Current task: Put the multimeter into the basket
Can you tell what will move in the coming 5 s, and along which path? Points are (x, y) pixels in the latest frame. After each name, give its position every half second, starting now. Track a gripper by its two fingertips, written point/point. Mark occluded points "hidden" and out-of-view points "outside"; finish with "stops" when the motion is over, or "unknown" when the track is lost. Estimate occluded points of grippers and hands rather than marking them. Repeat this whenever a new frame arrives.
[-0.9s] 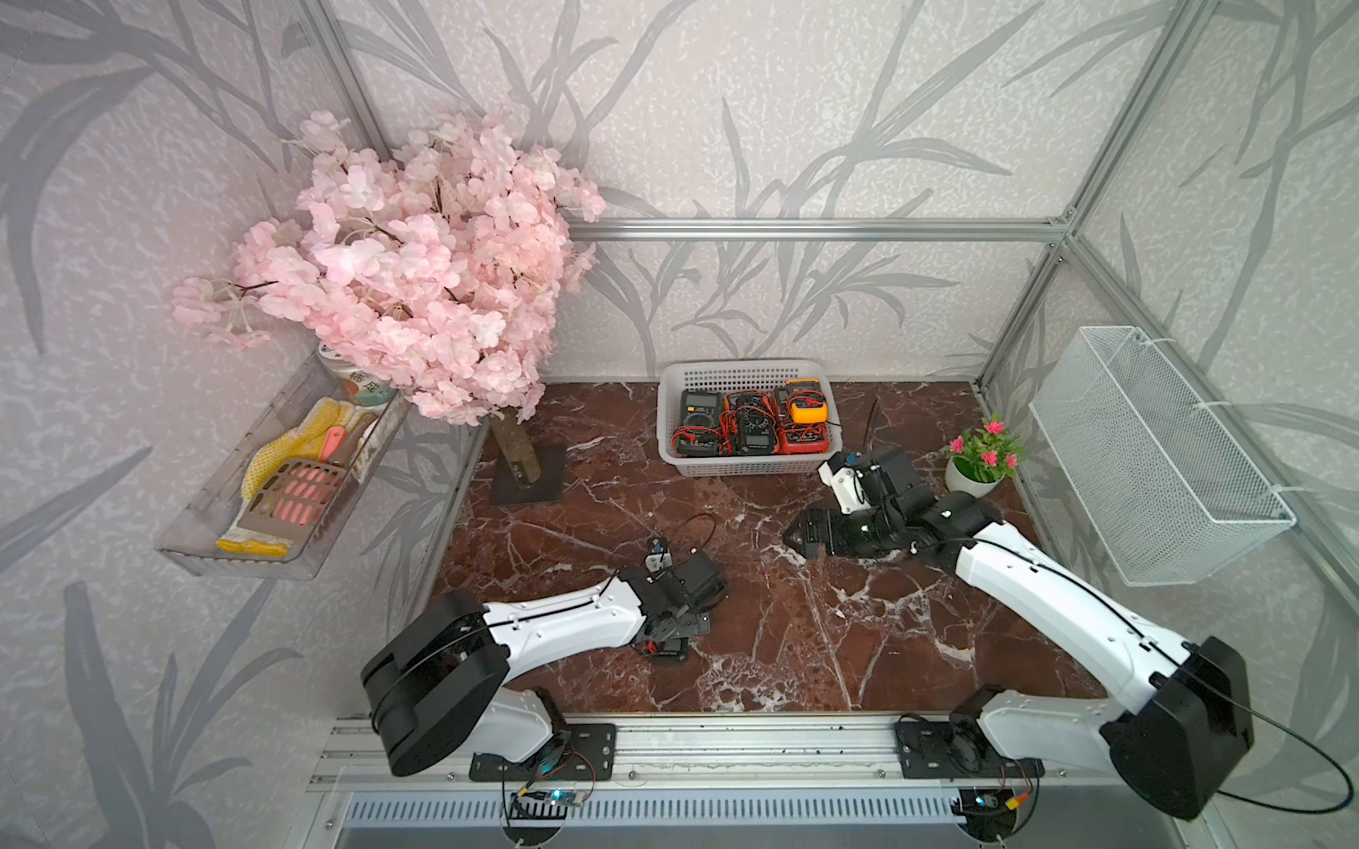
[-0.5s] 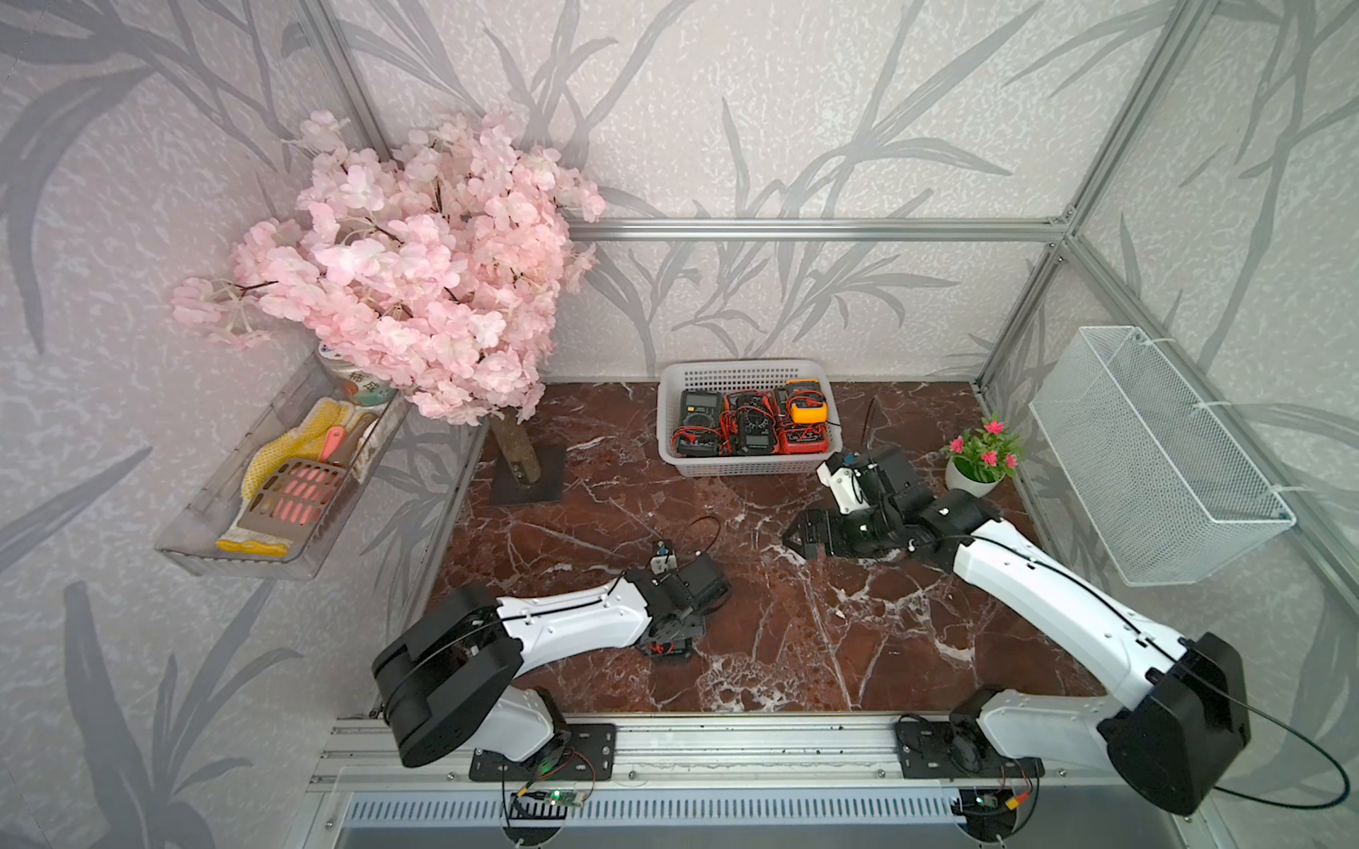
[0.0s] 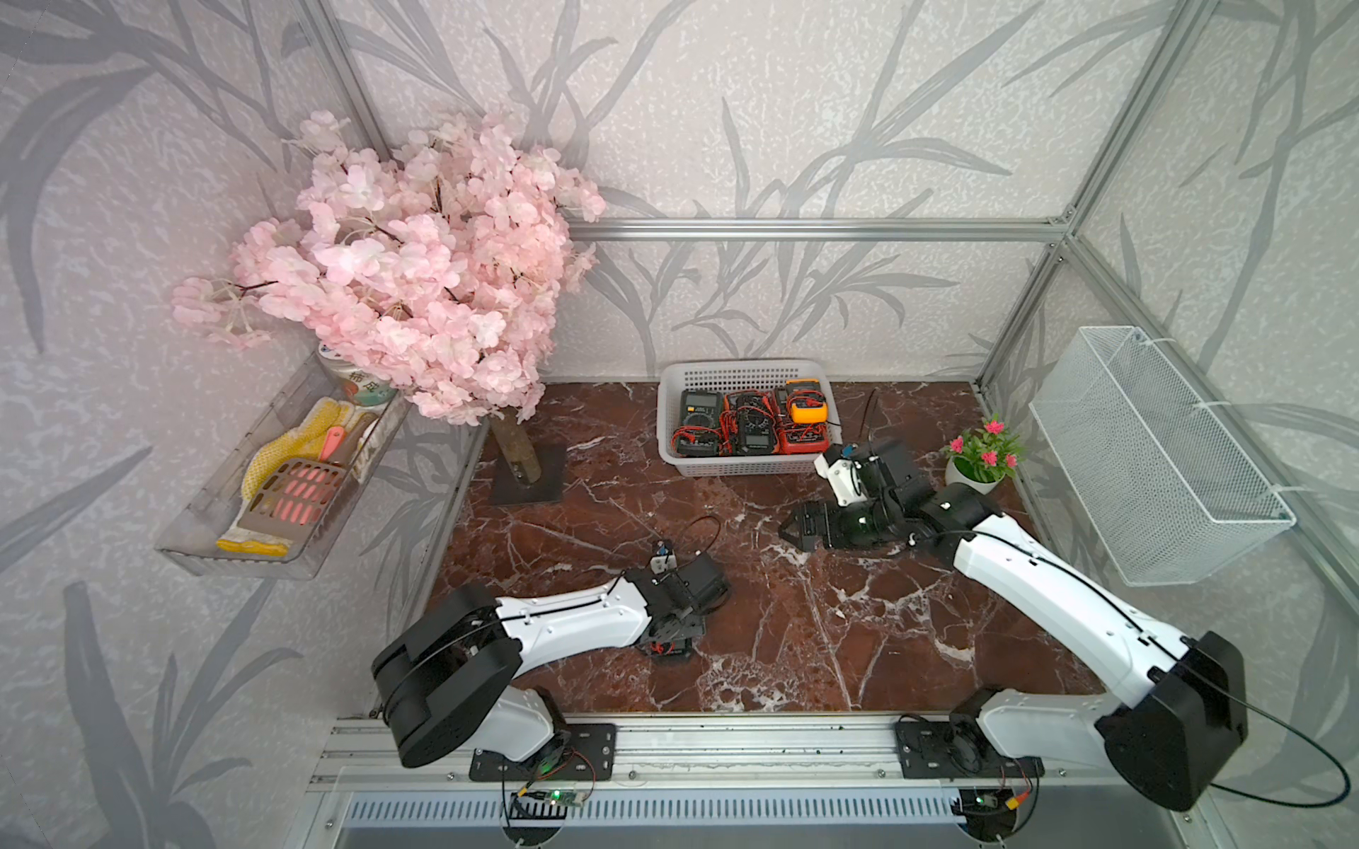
small red and black multimeter: (671, 637) (677, 613) (674, 572) (678, 509) (689, 457) (701, 417) (704, 403) stops
robot's left gripper: (657, 621)/(693, 616) (667, 594)/(703, 589) (660, 553)/(697, 546) (661, 484)/(697, 478) (667, 437)/(702, 431) (677, 403)/(710, 398) (683, 393)/(715, 388) (687, 401)/(717, 395) (686, 401)/(725, 393) (683, 401)/(728, 391) (676, 369)/(723, 358)
robot's right gripper: (780, 533)/(823, 533) (778, 533)/(820, 533) (775, 531)/(817, 531) (771, 518)/(811, 518) (768, 509)/(808, 509) (771, 502)/(812, 503) (777, 496)/(818, 499) (782, 491)/(824, 496) (786, 490)/(827, 495) stops

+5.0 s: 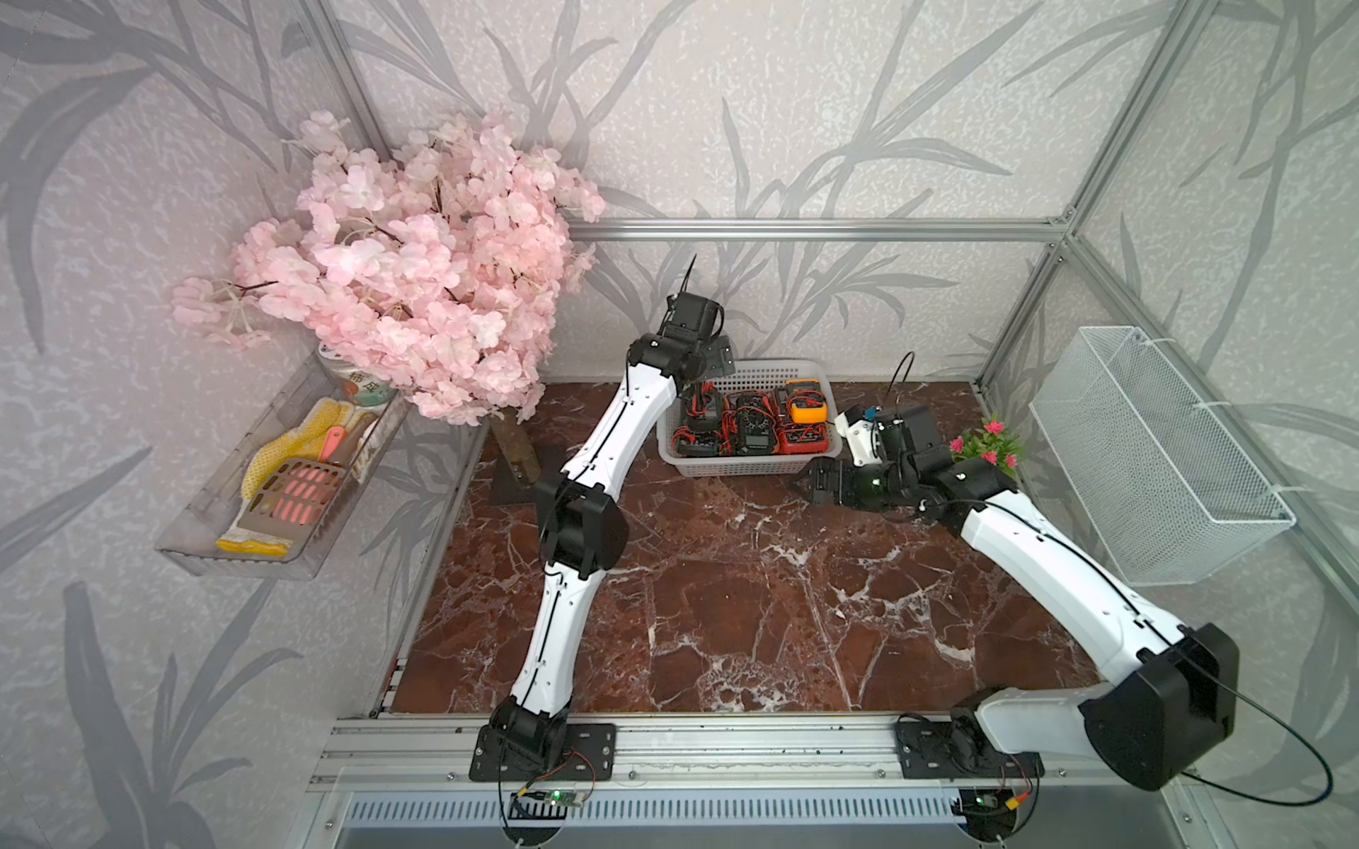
robot's left gripper: (676, 368)/(723, 358) (664, 362)/(716, 353) (629, 386)/(685, 381) (598, 430)/(656, 427) (562, 472)/(620, 465) (534, 500)/(590, 486) (508, 524)/(566, 504) (509, 529)/(563, 512) (525, 504)/(576, 492) stops
robot's right gripper: (792, 484)/(833, 490) (807, 453)/(848, 460) (822, 439)/(865, 445) (846, 434)/(892, 440) (880, 460)/(933, 466) (904, 485)/(958, 492) (919, 485)/(973, 495) (913, 484)/(965, 491) (899, 499)/(947, 504) (897, 489)/(945, 492) (896, 489)/(945, 492)

